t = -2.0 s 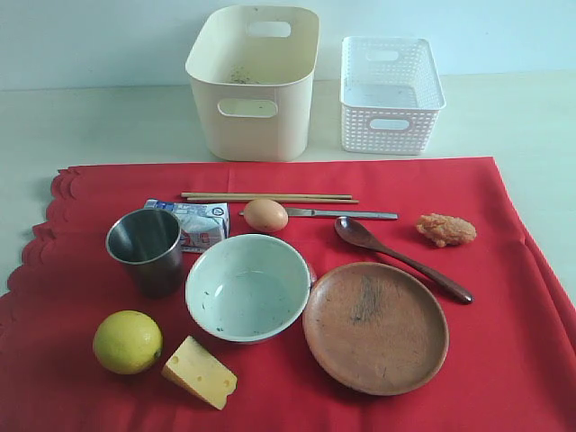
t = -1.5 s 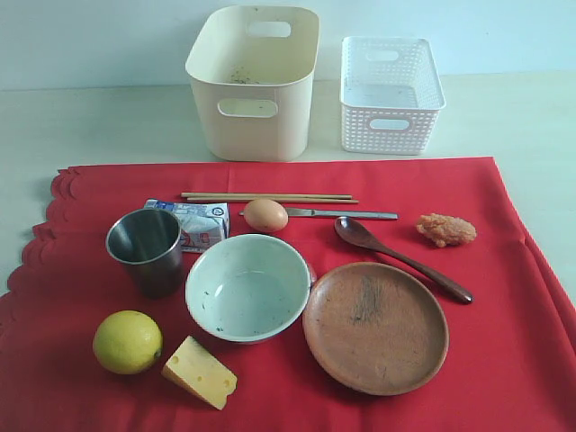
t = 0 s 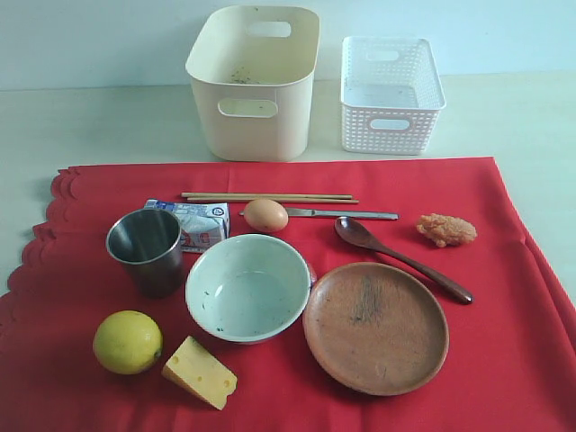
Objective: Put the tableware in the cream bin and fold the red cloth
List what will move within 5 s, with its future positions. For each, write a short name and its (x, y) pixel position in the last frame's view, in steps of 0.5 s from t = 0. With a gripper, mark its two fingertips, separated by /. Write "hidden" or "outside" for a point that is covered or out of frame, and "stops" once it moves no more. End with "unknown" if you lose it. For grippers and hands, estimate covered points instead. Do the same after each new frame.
fried chicken piece: (446, 230) (446, 230) (446, 230) (446, 230) (442, 223) (453, 139) hidden (401, 46) (397, 79) (402, 98) (402, 98)
robot's right gripper: outside outside (441, 209)/(488, 196) (424, 236)/(462, 217) (431, 238)/(453, 225) (434, 201)/(459, 189) (436, 31)/(469, 25) (387, 47)/(413, 42) (379, 83)/(408, 76) (374, 39)/(417, 29) (282, 80)/(292, 75)

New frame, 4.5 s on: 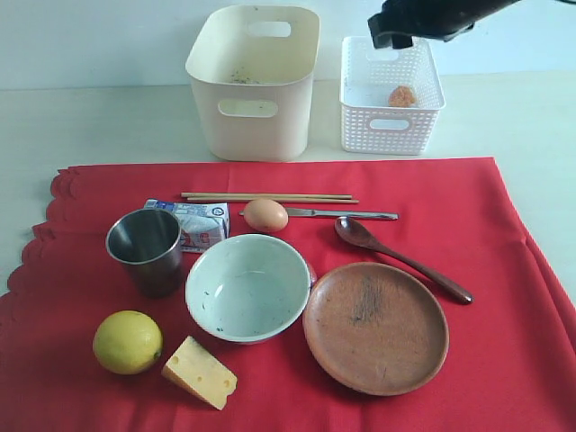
brown egg: (265, 215) (265, 215) (265, 215) (266, 215) (267, 215) hidden hidden hidden (379, 116) (357, 87) (358, 82)
robot's right gripper: (374, 39)/(417, 29) (282, 80)/(292, 75) (242, 196)/(272, 172) (248, 224)/(281, 195) (254, 232)/(278, 211) (250, 189)/(275, 165) (325, 67)/(358, 53) (367, 70)/(400, 65) (358, 92)/(399, 86) (361, 53)/(413, 46) (278, 80)/(279, 80)

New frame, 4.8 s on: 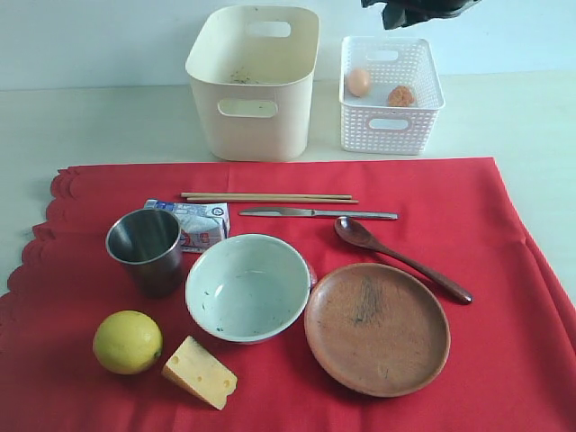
yellow lemon: (128, 342) (128, 342) (128, 342) (128, 342) (148, 314) (243, 171) (345, 32) (392, 59) (391, 92) (368, 104) (365, 105)
robot's right gripper: (380, 23)/(394, 21) (132, 196)/(133, 196) (66, 373)/(110, 302) (97, 384)/(133, 309) (116, 381)/(141, 324) (82, 244)/(118, 189) (308, 44)/(349, 19) (375, 54)/(415, 47) (368, 62)/(414, 55) (383, 24)/(436, 20) outside

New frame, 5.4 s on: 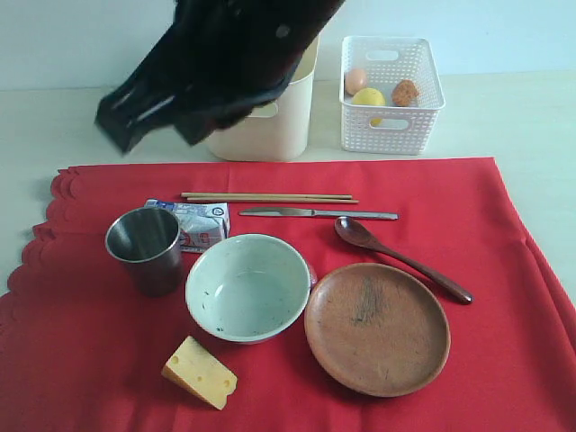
cheese wedge: (200, 373) (200, 373) (200, 373) (182, 352) (153, 319) (227, 72) (333, 59) (386, 83) (388, 107) (390, 122) (390, 122)
robot's right gripper: (191, 128)/(193, 126) (106, 409)/(162, 332) (151, 398)/(190, 330) (160, 396)/(193, 336) (129, 361)/(158, 317) (195, 41)/(231, 14) outside (370, 59)/(397, 56) (368, 44)/(420, 39) outside outside

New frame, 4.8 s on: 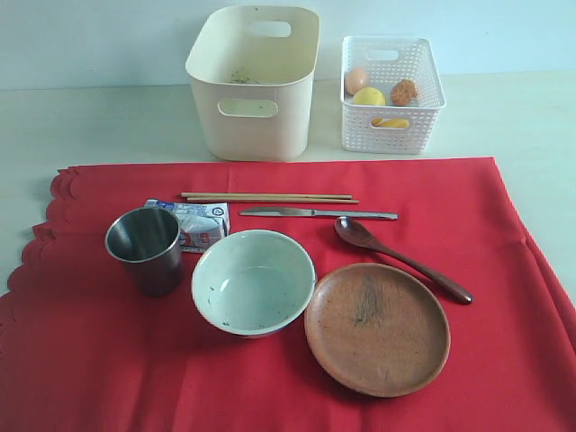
blue and white milk carton: (187, 225) (187, 225) (187, 225) (187, 225) (187, 224) (186, 223) (180, 195) (201, 64) (316, 12) (374, 29) (383, 56)
white ceramic bowl: (254, 283) (254, 283) (254, 283) (254, 283) (255, 290) (257, 299) stops
robot's right gripper: outside (240, 68)/(244, 66) (200, 194)/(230, 159) (199, 224)/(228, 180) (200, 239)/(226, 195) (202, 243)/(220, 209) (197, 223)/(215, 190) (205, 101)/(229, 66) outside (364, 45)/(399, 39) (362, 61)/(396, 56)

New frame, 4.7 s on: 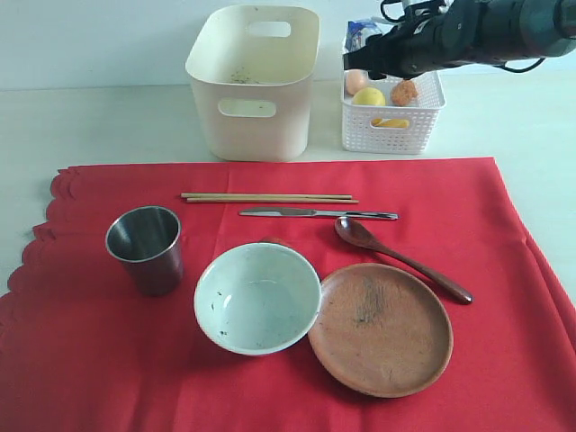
blue and white milk carton: (376, 47) (387, 62) (390, 76) (389, 81) (389, 81) (389, 81) (389, 81) hidden hidden hidden (389, 81)
steel cup: (146, 249) (146, 249) (146, 249) (146, 249) (146, 249) (146, 249) (146, 249) (148, 249) (149, 244) (145, 231) (141, 218)
robot's right gripper: (362, 61)/(396, 56) (360, 58)/(399, 52) outside outside (288, 36)/(335, 22) (187, 114)/(234, 90) (142, 202)/(187, 169) (148, 231)/(190, 200) (168, 235)/(181, 226) (169, 229)/(174, 225) (160, 203)/(164, 200)

